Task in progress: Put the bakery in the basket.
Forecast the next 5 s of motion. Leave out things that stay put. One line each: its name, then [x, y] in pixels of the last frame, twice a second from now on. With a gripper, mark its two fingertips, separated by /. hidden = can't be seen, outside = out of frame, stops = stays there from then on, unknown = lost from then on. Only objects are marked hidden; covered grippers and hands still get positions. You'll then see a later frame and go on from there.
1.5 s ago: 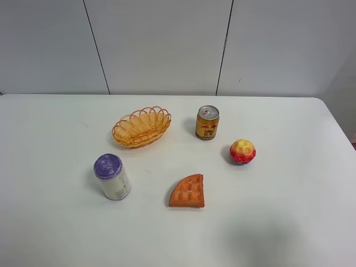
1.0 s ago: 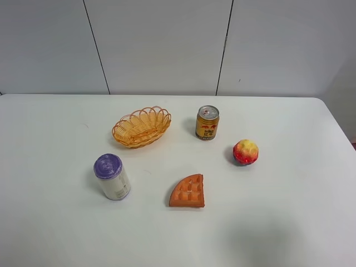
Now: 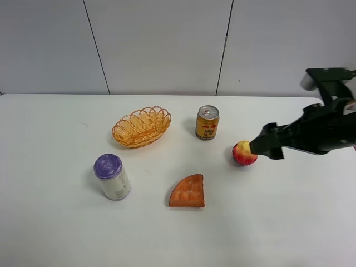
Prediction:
brown waffle wedge: [189, 192] [189, 192] [189, 192] [189, 192] [188, 191] [188, 190] [186, 190] [184, 190] [182, 190] [182, 190] [179, 181]
black robot gripper: [252, 153]/[250, 144] [227, 173]/[227, 159] [202, 192]/[203, 173] [188, 205]/[190, 181] [187, 208]/[189, 181] [186, 212]/[189, 180] [182, 211]/[188, 180] [178, 211]/[188, 181] [174, 210]/[187, 181] [173, 209]/[187, 181] [176, 197]/[182, 175]

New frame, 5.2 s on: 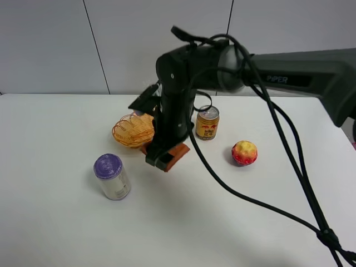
brown waffle wedge: [165, 152] [153, 127] [147, 111] [147, 110] [146, 121] [147, 127] stops
black robot gripper: [161, 169]/[168, 146] [147, 140]/[152, 122] [140, 122]/[143, 107] [139, 120]/[143, 106] [131, 123]/[146, 108] [127, 124]/[148, 109] outside outside outside outside outside

